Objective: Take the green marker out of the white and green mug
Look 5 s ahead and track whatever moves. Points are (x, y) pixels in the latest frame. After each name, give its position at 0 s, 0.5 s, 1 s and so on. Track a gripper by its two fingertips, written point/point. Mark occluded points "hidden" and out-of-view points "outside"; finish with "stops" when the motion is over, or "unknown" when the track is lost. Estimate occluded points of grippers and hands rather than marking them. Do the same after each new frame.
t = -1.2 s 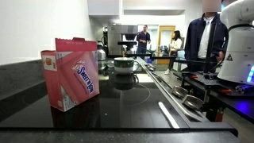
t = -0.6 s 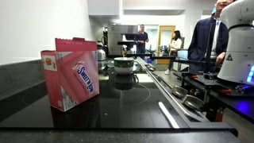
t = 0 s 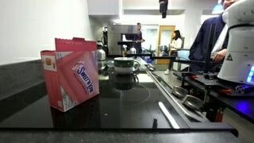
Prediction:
green marker: hidden hidden hidden hidden hidden (125, 63) (124, 59) (126, 49) (129, 49) (133, 50) (134, 56)
gripper: (164, 18)/(162, 13) (146, 36)/(137, 31) (137, 48)/(126, 45) (132, 56)/(122, 54) (129, 60)/(122, 59) (128, 64)/(123, 64) (123, 59)/(120, 58) (129, 46)/(125, 46) (135, 45)/(132, 45) (140, 52)/(137, 52) (137, 60)/(135, 60)

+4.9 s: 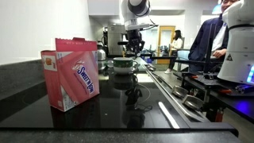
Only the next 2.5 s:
green marker: (134, 54) (135, 62) (135, 68) (135, 70) stops
gripper: (139, 57)/(136, 58) (137, 64)/(135, 64) (137, 67)/(135, 67) (139, 67)/(133, 68) (141, 58)/(130, 59) (145, 48)/(135, 48)

